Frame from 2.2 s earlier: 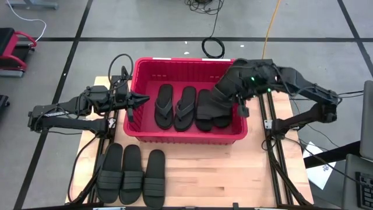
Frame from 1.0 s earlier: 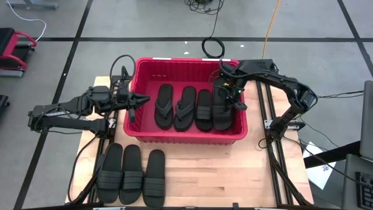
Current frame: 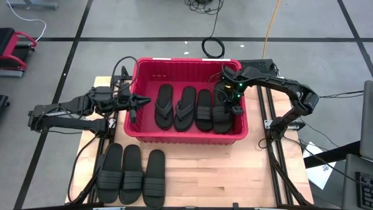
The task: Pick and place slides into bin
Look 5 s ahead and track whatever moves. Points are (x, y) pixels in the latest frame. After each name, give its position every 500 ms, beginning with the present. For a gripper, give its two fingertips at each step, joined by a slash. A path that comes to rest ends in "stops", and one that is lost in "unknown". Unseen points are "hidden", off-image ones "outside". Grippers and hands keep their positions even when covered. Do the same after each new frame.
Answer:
robot's left gripper: (151, 99)/(151, 100) (151, 99)/(151, 100) (151, 99)/(151, 100) (151, 99)/(151, 100) (151, 101)/(152, 102) (151, 105)/(151, 106) (150, 108)/(150, 110) (149, 107)/(149, 108) (147, 129)/(146, 130) (144, 136)/(144, 137) (144, 137)/(143, 138)
robot's right gripper: (226, 113)/(225, 110) (226, 107)/(225, 102) (219, 99)/(219, 94) (219, 107)/(219, 107) (197, 145)/(197, 145) (192, 160)/(192, 160) (199, 162)/(199, 162) (195, 159)/(195, 159) (164, 168)/(164, 168) (159, 173)/(159, 173) (157, 185)/(155, 178)

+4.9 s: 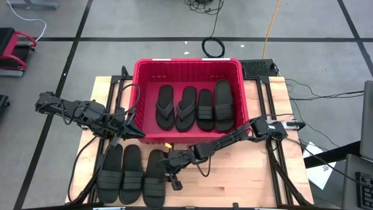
black slide sandal: (154, 179) (154, 179) (157, 180) (161, 184) (183, 150) (204, 114) (211, 97) (206, 102) (204, 104) (204, 105) (203, 107)
robot's left gripper: (144, 136)/(144, 137) (144, 137)/(143, 138) (144, 137)/(143, 138) (144, 137)/(143, 138) (144, 136)/(144, 138) (148, 126)/(147, 127) (148, 125)/(148, 126) (148, 125)/(148, 126) (149, 118)/(149, 119) stops
robot's right gripper: (157, 184)/(155, 179) (159, 186)/(156, 176) (161, 191)/(159, 184) (163, 196)/(163, 196) (186, 198)/(186, 198) (212, 113)/(212, 112) (213, 105)/(213, 105) (211, 111)/(211, 111) (209, 115)/(209, 115) stops

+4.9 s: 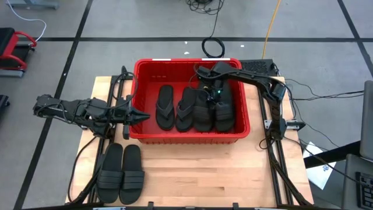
robot's left gripper: (150, 116)/(150, 117) (150, 116)/(150, 117) (150, 114)/(150, 115) (160, 105)/(160, 106) (189, 88)/(189, 89) (202, 104)/(202, 107) (201, 105)/(201, 112) (203, 110)/(202, 116) (203, 109)/(203, 110) (204, 100)/(204, 100) (206, 105)/(206, 105)
robot's right gripper: (209, 114)/(207, 113) (210, 115)/(208, 112) (205, 105)/(204, 102) (203, 89)/(203, 89) (221, 98)/(221, 98) (227, 95)/(227, 95) stops

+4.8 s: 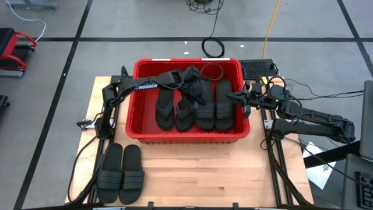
robot's left gripper: (205, 104)/(205, 105) (207, 103)/(206, 105) (209, 101)/(208, 107) (209, 92)/(208, 99) (171, 94)/(171, 94) (151, 118)/(151, 118) (135, 114)/(135, 114) stops
robot's right gripper: (227, 94)/(227, 94) (227, 95)/(227, 95) (227, 96)/(227, 96) (228, 101)/(228, 101) (233, 102)/(233, 102) (234, 97)/(234, 97) (234, 97)/(234, 97) (234, 99)/(234, 99) stops

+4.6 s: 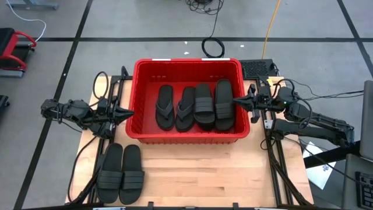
black slide sandal: (132, 174) (132, 174) (132, 174) (132, 174) (132, 174) (132, 174) (132, 174) (132, 174) (134, 176) (138, 181) (139, 182)
robot's left gripper: (134, 114)/(134, 115) (133, 112)/(133, 113) (130, 111)/(129, 112) (138, 167)/(137, 168) (133, 173)/(132, 174) (135, 170)/(135, 171) (137, 166)/(134, 173) (136, 169)/(134, 180) (132, 173)/(131, 184) (133, 183)/(133, 185) (138, 184)/(138, 184)

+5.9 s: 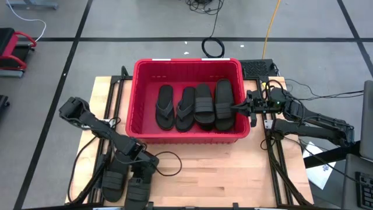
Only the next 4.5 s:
black slide sandal: (140, 184) (140, 184) (141, 186) (142, 178) (142, 121) (155, 90) (178, 95) (184, 98) (183, 100) (182, 104)
robot's left gripper: (142, 180)/(139, 187) (142, 185)/(140, 192) (139, 193)/(139, 194) (136, 203)/(136, 203) (144, 146)/(144, 146) (157, 98)/(157, 98) (176, 108)/(176, 108) (185, 104)/(185, 104) (185, 103)/(185, 103) (182, 112)/(182, 112)

